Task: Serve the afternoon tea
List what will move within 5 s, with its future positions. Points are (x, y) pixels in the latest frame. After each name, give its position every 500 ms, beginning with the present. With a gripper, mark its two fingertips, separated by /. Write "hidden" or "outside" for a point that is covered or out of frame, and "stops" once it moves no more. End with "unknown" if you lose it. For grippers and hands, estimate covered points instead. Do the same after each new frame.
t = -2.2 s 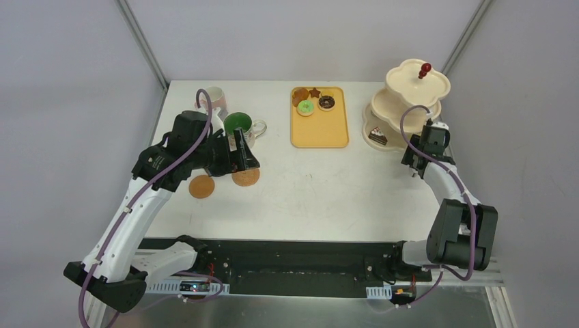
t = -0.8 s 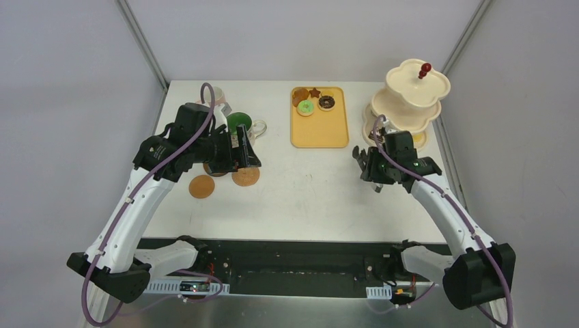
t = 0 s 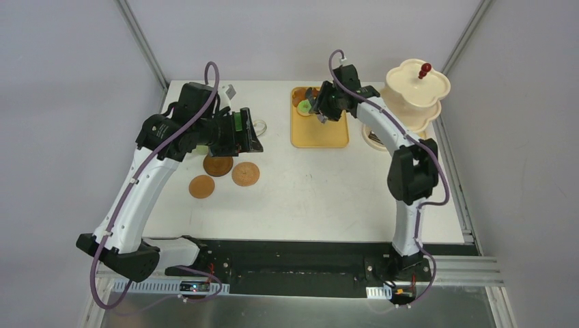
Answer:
black-tipped metal tongs: (317, 104) (311, 102) (306, 100) (306, 101) (308, 105) (314, 111) (321, 108) (326, 103) (320, 102) (318, 105) (319, 110)
green donut: (306, 108) (306, 108) (306, 108) (305, 109) (305, 111) (306, 115) (308, 118) stops
robot's left gripper: (240, 152)/(263, 148) (239, 151)/(262, 148) (239, 139)/(263, 139) stops
robot's right gripper: (311, 111)/(320, 114) (302, 105)/(313, 107) (302, 106)/(313, 108) (303, 109)/(314, 109) (302, 110)/(311, 109) (306, 115)/(314, 114) (319, 112)/(327, 113) (323, 113)/(330, 115) (316, 108)/(323, 110) (313, 110)/(319, 113) (315, 115)/(321, 118)

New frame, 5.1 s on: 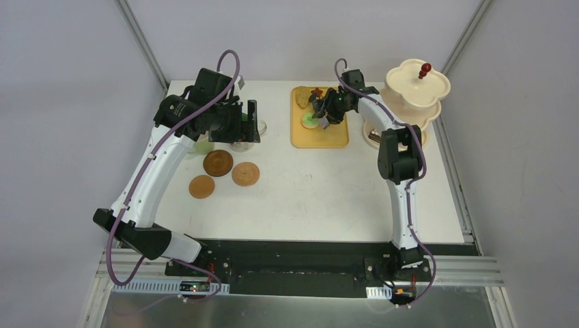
black-tipped metal tongs: (319, 111) (315, 107) (313, 103) (316, 102) (320, 101) (317, 107) (309, 103) (308, 106) (308, 111) stops
robot's right gripper: (314, 116)/(321, 119) (310, 116)/(318, 120) (306, 110)/(312, 113) (304, 108)/(309, 112) (314, 106)/(319, 110) (312, 108)/(317, 112) (306, 111)/(316, 112) (307, 109)/(319, 108) (302, 108)/(318, 106) (305, 130)/(325, 127) (303, 130)/(319, 124)

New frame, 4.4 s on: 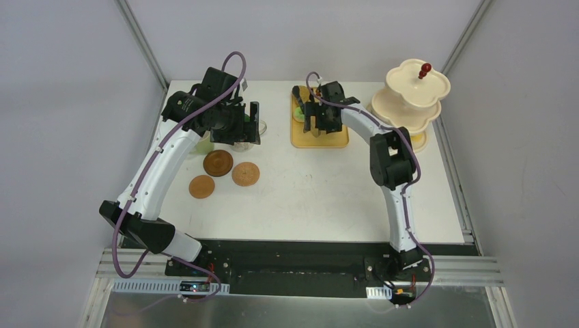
black-tipped metal tongs: (308, 111) (307, 111) (309, 109) (314, 108) (317, 102) (308, 106) (296, 117) (292, 124) (296, 122) stops
robot's left gripper: (236, 141)/(260, 141) (236, 141)/(260, 141) (236, 141)/(260, 141) (236, 141)/(260, 141) (245, 139)/(268, 136) (278, 132)/(293, 116) (285, 124)/(297, 108) (286, 123)/(288, 121) (291, 118)/(293, 115) stops
robot's right gripper: (305, 130)/(325, 127) (303, 130)/(320, 124) (306, 127)/(318, 123) (314, 126)/(324, 124) (318, 120)/(327, 118) (310, 130)/(320, 127) (299, 143)/(309, 139) (295, 148)/(304, 144) (290, 143)/(313, 142) (294, 126)/(310, 137) (285, 129)/(304, 135)

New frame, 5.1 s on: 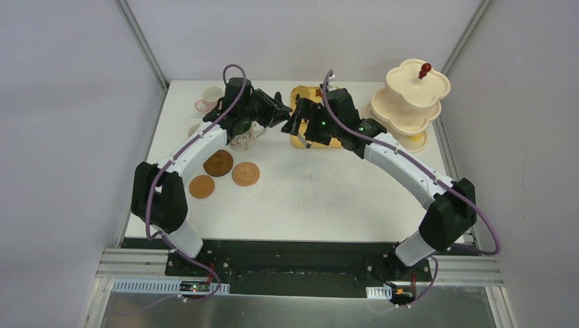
black-tipped metal tongs: (295, 119) (296, 120) (296, 120) (297, 119) (305, 115) (310, 107) (310, 101) (310, 105) (312, 110) stops
robot's left gripper: (290, 114)/(292, 110) (290, 115)/(292, 111) (290, 113)/(292, 110) (289, 114)/(292, 109) (279, 120)/(291, 105) (267, 119)/(283, 110) (263, 122)/(280, 115) stops
robot's right gripper: (282, 131)/(303, 133) (287, 126)/(305, 126) (288, 128)/(303, 128) (289, 127)/(302, 127) (295, 119)/(307, 121) (307, 111)/(319, 114) (308, 105)/(320, 108) (306, 103)/(319, 106) (305, 112)/(323, 114) (307, 125)/(321, 127) (316, 116)/(326, 118)

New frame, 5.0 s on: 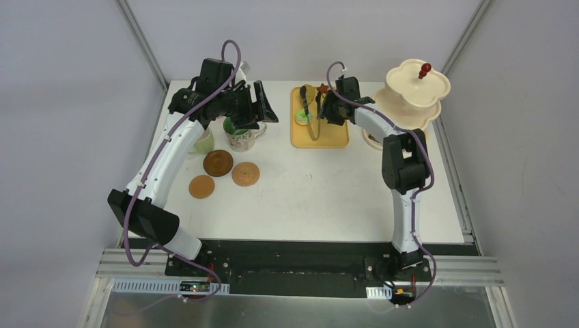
black-tipped metal tongs: (313, 111) (312, 111) (314, 109) (322, 101) (306, 107) (289, 120) stops
robot's left gripper: (261, 125)/(278, 119) (261, 125)/(278, 119) (261, 125)/(278, 119) (271, 124)/(285, 112) (276, 125)/(288, 110) (272, 121)/(284, 107) (277, 118)/(280, 114) stops
robot's right gripper: (317, 116)/(327, 118) (312, 127)/(317, 128) (319, 126)/(319, 126) (330, 113)/(330, 113) (311, 123)/(311, 123) (298, 137)/(298, 137) (294, 135)/(294, 135) (285, 127)/(307, 129) (292, 124)/(300, 127) (299, 138)/(299, 138) (299, 119)/(316, 132)

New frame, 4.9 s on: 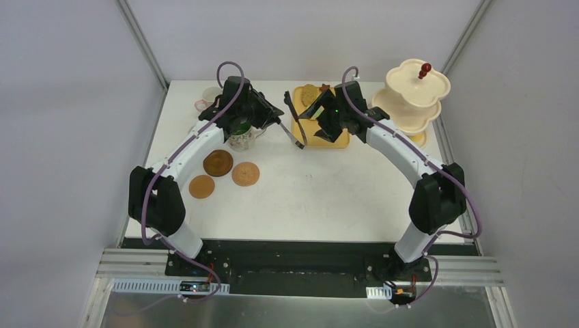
black-tipped metal tongs: (291, 121) (288, 122) (289, 118) (286, 114) (280, 118) (279, 118) (281, 118) (301, 158) stops
robot's left gripper: (280, 116)/(283, 113) (279, 118)/(282, 115) (280, 119)/(282, 116) (278, 117)/(278, 116) (276, 129)/(277, 129) (272, 131)/(272, 130) (272, 129)/(275, 126) (272, 129)/(279, 120) (255, 125)/(270, 113) stops
robot's right gripper: (298, 119)/(313, 131) (283, 133)/(303, 133) (283, 120)/(306, 121) (281, 126)/(305, 121) (276, 143)/(296, 123) (278, 137)/(296, 118) (279, 136)/(294, 120) (284, 134)/(298, 123) (301, 156)/(323, 147) (298, 174)/(317, 161) (293, 166)/(310, 155)

